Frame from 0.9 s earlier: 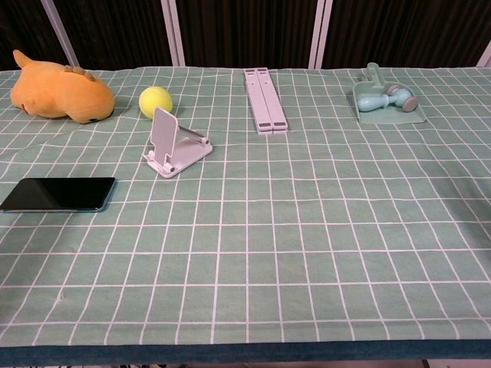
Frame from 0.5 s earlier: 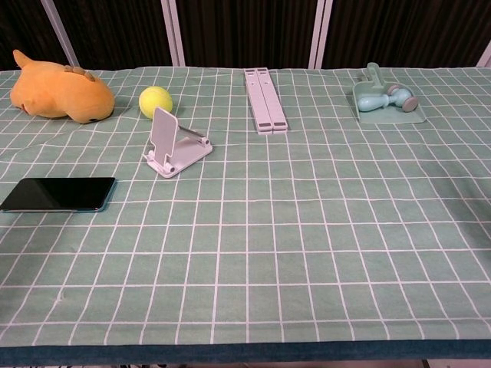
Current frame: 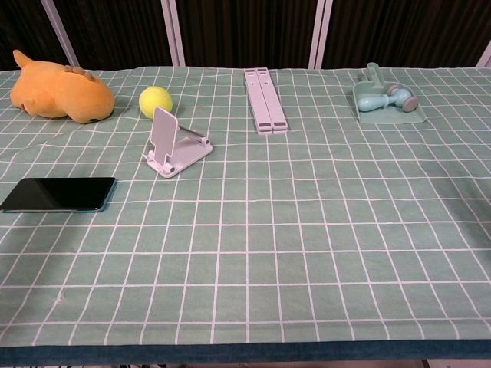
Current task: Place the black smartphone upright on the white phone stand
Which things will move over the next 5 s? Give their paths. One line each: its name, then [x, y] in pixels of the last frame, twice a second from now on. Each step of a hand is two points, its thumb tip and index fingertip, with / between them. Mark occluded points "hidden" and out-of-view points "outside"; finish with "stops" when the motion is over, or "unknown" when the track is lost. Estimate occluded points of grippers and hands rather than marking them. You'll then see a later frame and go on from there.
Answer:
black smartphone: [60, 195] [60, 195] [60, 195] [60, 195] [60, 195] [59, 195] [59, 195] [59, 195] [60, 189] [74, 155] [105, 92]
five-fingered robot hand: outside [0, 180]/[11, 128] [25, 200]/[52, 149] [41, 213]/[71, 166] [49, 217]/[76, 176] [52, 214]/[78, 178] [54, 214]/[79, 178] [55, 214]/[79, 177] [56, 208]/[79, 171] [69, 175]/[86, 140] [105, 112]/[101, 86]

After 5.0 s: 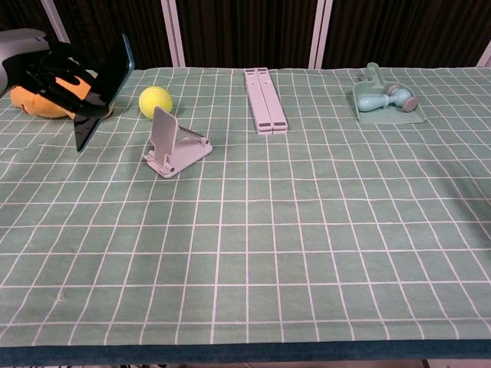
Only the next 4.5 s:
black smartphone: [105, 92] [133, 94] [142, 97] [155, 100] [162, 104] [163, 111] [164, 117] [166, 119] stops
five-fingered robot hand: [105, 112]/[101, 86] [142, 105]/[128, 78] [153, 107]/[136, 85] [167, 109]/[149, 88] [173, 112]/[155, 92] [175, 119]/[157, 99] [176, 125]/[159, 104] [176, 129]/[159, 105] [174, 132]/[149, 99] [169, 127]/[139, 87]

